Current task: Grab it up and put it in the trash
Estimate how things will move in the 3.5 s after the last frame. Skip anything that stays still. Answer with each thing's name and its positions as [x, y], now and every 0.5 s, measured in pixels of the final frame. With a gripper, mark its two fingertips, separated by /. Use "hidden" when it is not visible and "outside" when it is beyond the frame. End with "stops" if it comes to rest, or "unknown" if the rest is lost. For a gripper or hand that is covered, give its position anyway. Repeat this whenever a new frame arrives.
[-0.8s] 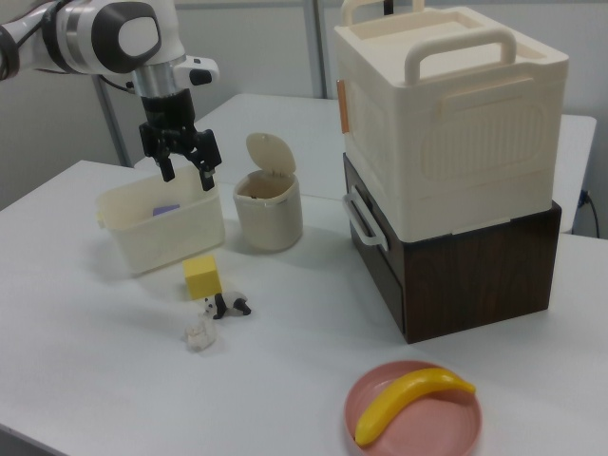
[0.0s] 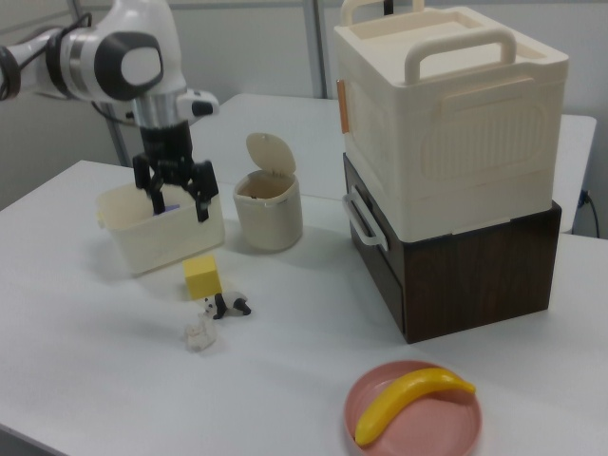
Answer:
crumpled white paper: [200, 333] [200, 333] [202, 320] [204, 305] [223, 249] [248, 180] hidden hidden
black robot gripper: [160, 213]/[202, 220] [171, 283]/[211, 288] [183, 293]/[210, 297] [195, 299]/[208, 300] [217, 247]/[226, 249] [243, 178]/[250, 182] [229, 170]/[249, 177] [214, 163]/[247, 173]

